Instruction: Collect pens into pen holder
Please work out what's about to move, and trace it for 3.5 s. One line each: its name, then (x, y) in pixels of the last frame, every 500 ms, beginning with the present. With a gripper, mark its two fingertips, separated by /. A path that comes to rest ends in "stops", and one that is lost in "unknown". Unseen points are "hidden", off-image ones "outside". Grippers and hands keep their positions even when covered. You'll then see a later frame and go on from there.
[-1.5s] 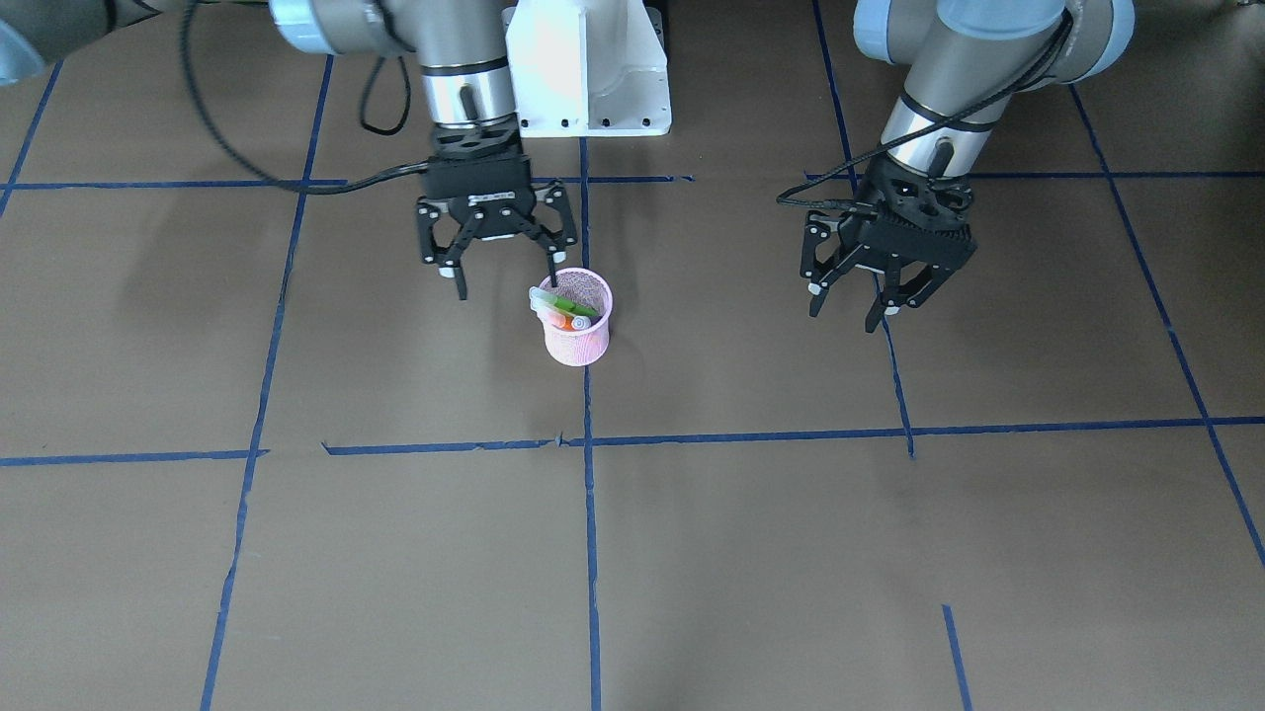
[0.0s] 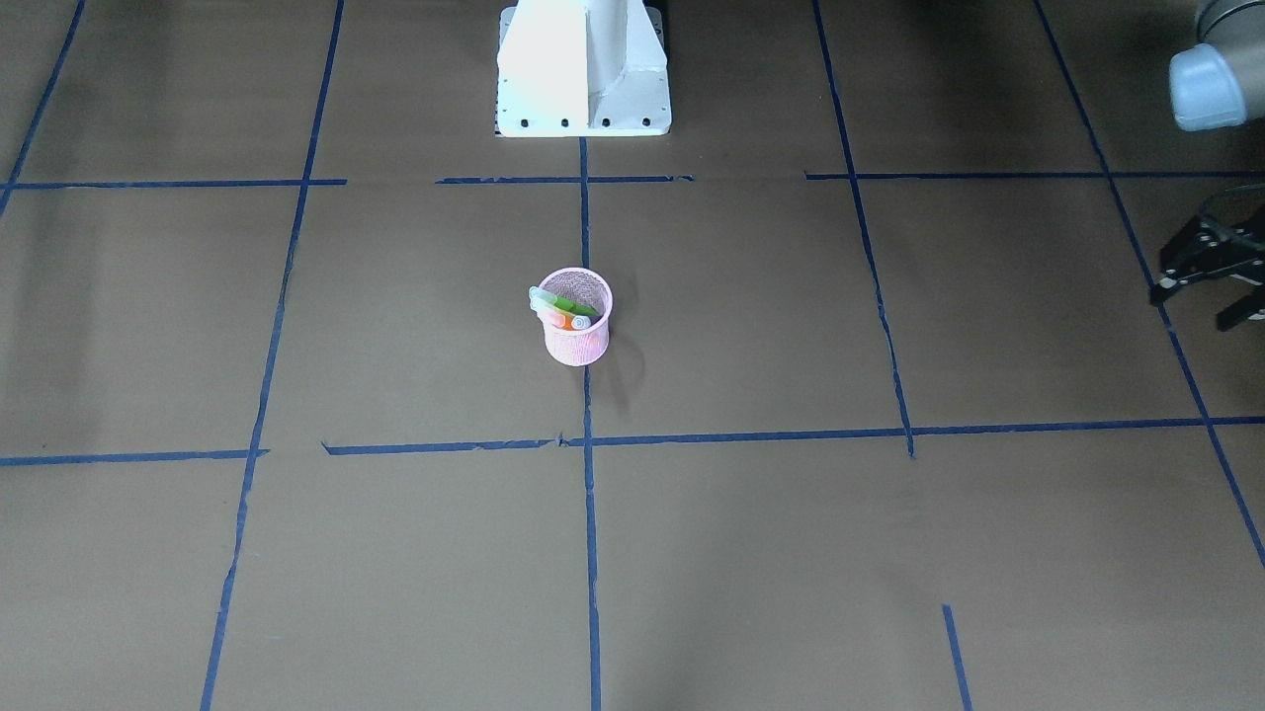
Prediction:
robot's left gripper: (1215, 325)/(1152, 301) outside/(1221, 258) outside/(1225, 244) outside/(1261, 245) outside stops

